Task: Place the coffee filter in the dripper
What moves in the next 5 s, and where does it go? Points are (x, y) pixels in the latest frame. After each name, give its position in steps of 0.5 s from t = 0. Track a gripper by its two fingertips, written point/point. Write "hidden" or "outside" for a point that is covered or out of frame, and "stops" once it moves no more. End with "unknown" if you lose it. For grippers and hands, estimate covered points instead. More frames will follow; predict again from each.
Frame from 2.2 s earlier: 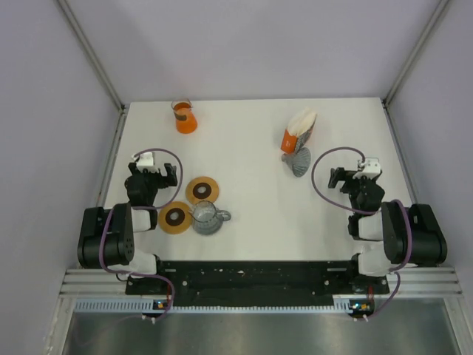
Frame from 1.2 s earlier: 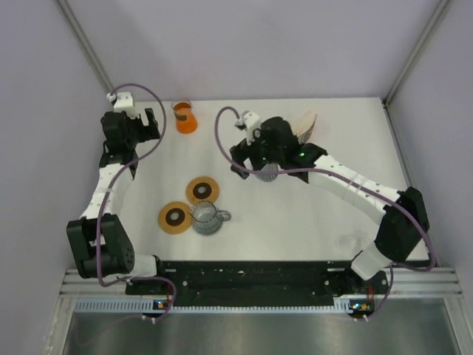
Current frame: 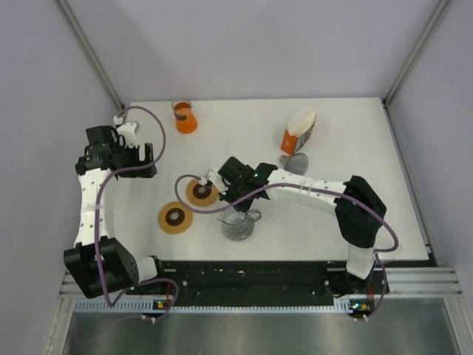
glass carafe: (238, 223) (258, 211) (257, 206) stops
wooden ring holder: (202, 191) (202, 191) (202, 191) (202, 191) (206, 183) (216, 165) (224, 161) (223, 164) (227, 168) (249, 179) (255, 193)
ribbed glass dripper: (295, 163) (298, 160) (298, 160) hidden (266, 167) (272, 168) (282, 171) hidden (293, 166) (280, 170) hidden
robot's left gripper: (133, 170)/(156, 171) (178, 174)/(192, 182) (193, 186)/(201, 191) (195, 185)/(199, 189) (199, 185)/(199, 185) (218, 159)/(218, 159) (227, 166)/(227, 166) (227, 163)/(227, 163) (223, 157)/(226, 159) (198, 149)/(210, 153) (196, 152)/(209, 156)
robot's right gripper: (238, 208)/(238, 207) (263, 196)/(264, 195) (256, 193)/(264, 183) (260, 184)/(270, 173) (263, 182)/(274, 169) (254, 179)/(268, 160) (228, 164)/(242, 139) (222, 165)/(229, 145) (232, 154)/(237, 146) (259, 173)/(265, 167) (261, 187)/(267, 181)

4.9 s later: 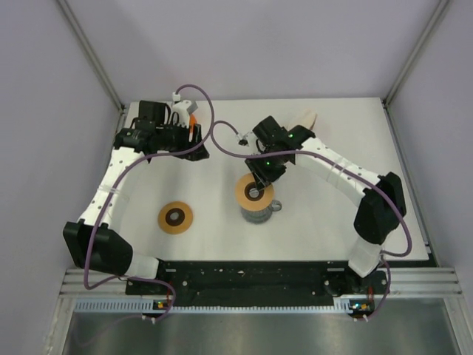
ribbed glass dripper: hidden hidden (288, 170) (297, 165) (295, 167) (292, 167) (290, 156) (270, 145) (251, 163) (242, 166) (238, 162)
robot's left gripper: (196, 151)/(209, 155) (195, 151)/(207, 155) (195, 151)/(207, 155) (194, 151)/(206, 155) (193, 151)/(205, 157) (193, 151)/(205, 157) (194, 152)/(206, 158) (195, 142)/(210, 151) (221, 155)/(235, 167) (234, 165)/(234, 165) (228, 159)/(228, 159)
robot's right gripper: (260, 187)/(267, 182) (263, 190)/(269, 185) (257, 190)/(270, 179) (285, 165)/(306, 155) (280, 157)/(296, 156) (278, 169)/(283, 168) (292, 162)/(292, 162) (271, 167)/(270, 166) (259, 173)/(259, 172) (255, 177)/(251, 172) (227, 172)/(247, 146)

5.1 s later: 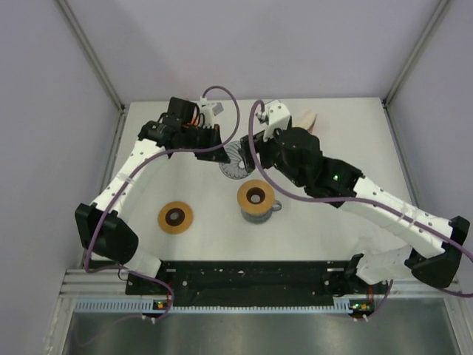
ribbed glass dripper: (236, 160) (238, 165) (248, 175) (257, 185) (256, 185) stops
robot's left gripper: (229, 160)/(229, 160) (229, 164)/(229, 164) (226, 165)/(233, 166) (241, 178)/(244, 178) (245, 180)/(245, 180) (245, 182)/(245, 182) (245, 185)/(245, 185) (246, 186)/(246, 186) (245, 183)/(245, 183) (241, 184)/(242, 185) (241, 185)/(245, 186)
robot's right gripper: (240, 149)/(265, 136) (244, 159)/(247, 158) (255, 170)/(257, 170) (264, 185)/(266, 185) (260, 183)/(262, 183) (260, 185)/(261, 185) (259, 186)/(260, 186) (260, 186)/(261, 185) (256, 185)/(263, 184) (258, 181)/(265, 178) (263, 179)/(266, 177)

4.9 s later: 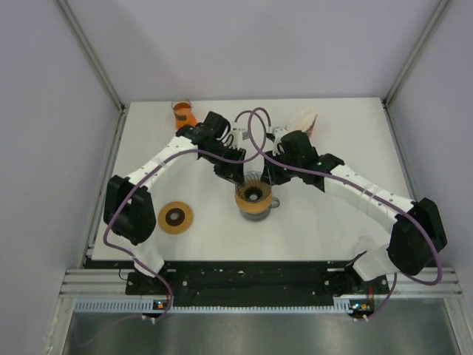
white paper coffee filter: (301, 122) (301, 122) hidden (301, 122) (301, 122) (301, 122) (301, 122) (305, 119) hidden hidden (245, 180)
robot's left gripper: (240, 184)/(245, 185) (239, 184)/(245, 186) (227, 167)/(239, 172) (199, 157)/(212, 159) (197, 158)/(209, 159) (195, 159)/(207, 160) (195, 158)/(206, 159) (195, 158)/(206, 159) (195, 158)/(206, 159) (194, 152)/(206, 154) (219, 150)/(231, 161)
robot's right gripper: (262, 179)/(266, 178) (262, 181)/(269, 179) (277, 138)/(288, 136) (304, 110)/(314, 112) (299, 119)/(306, 119) (297, 122)/(302, 122) (300, 127)/(300, 127) (302, 115)/(303, 115) (297, 102)/(297, 102) (248, 172)/(248, 171) (257, 182)/(257, 181)

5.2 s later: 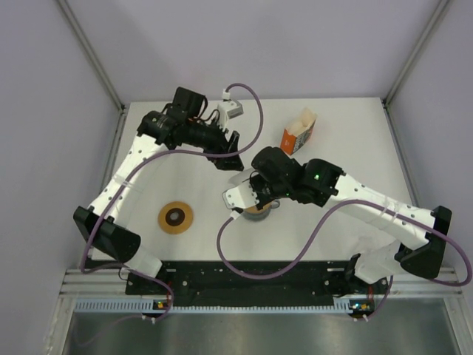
white paper coffee filter: (245, 180) (245, 180) (247, 183) (250, 182) (252, 182) (251, 183) (253, 185) stops
robot's left gripper: (233, 155)/(243, 167) (244, 170)/(244, 170) (242, 176)/(242, 176) (244, 178)/(244, 178) (240, 168)/(248, 177) (219, 163)/(230, 163) (228, 176)/(238, 175) (229, 177)/(239, 177) (228, 179)/(238, 178) (230, 176)/(239, 175) (231, 175)/(240, 174)
robot's right gripper: (257, 183)/(257, 182) (259, 186)/(259, 186) (262, 199)/(258, 187) (254, 186)/(257, 171) (258, 176)/(258, 175) (250, 177)/(250, 177) (252, 192)/(252, 192) (252, 196)/(253, 196) (254, 198)/(254, 197) (254, 195)/(255, 194) (254, 193)/(254, 192)

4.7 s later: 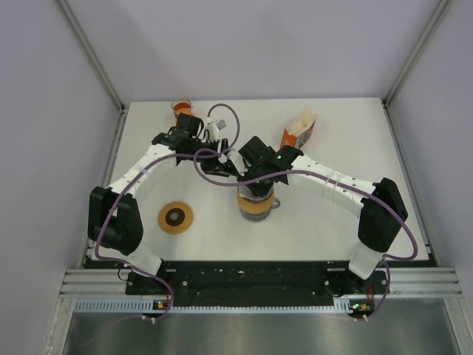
robot's left gripper: (231, 176)/(240, 175) (230, 175)/(239, 174) (232, 181)/(241, 178) (230, 182)/(239, 179) (225, 173)/(233, 170) (227, 177)/(235, 176) (235, 180)/(238, 180) (236, 180)/(238, 180) (239, 183)/(240, 183) (240, 183)/(241, 183) (243, 183)/(244, 183)
robot's right gripper: (254, 194)/(255, 193) (252, 192)/(252, 192) (248, 191)/(249, 191) (245, 191)/(245, 191) (245, 189)/(245, 189) (246, 192)/(246, 192) (247, 192)/(247, 192) (246, 189)/(247, 189) (246, 189)/(247, 187) (247, 184)/(252, 176) (244, 198)/(250, 181)

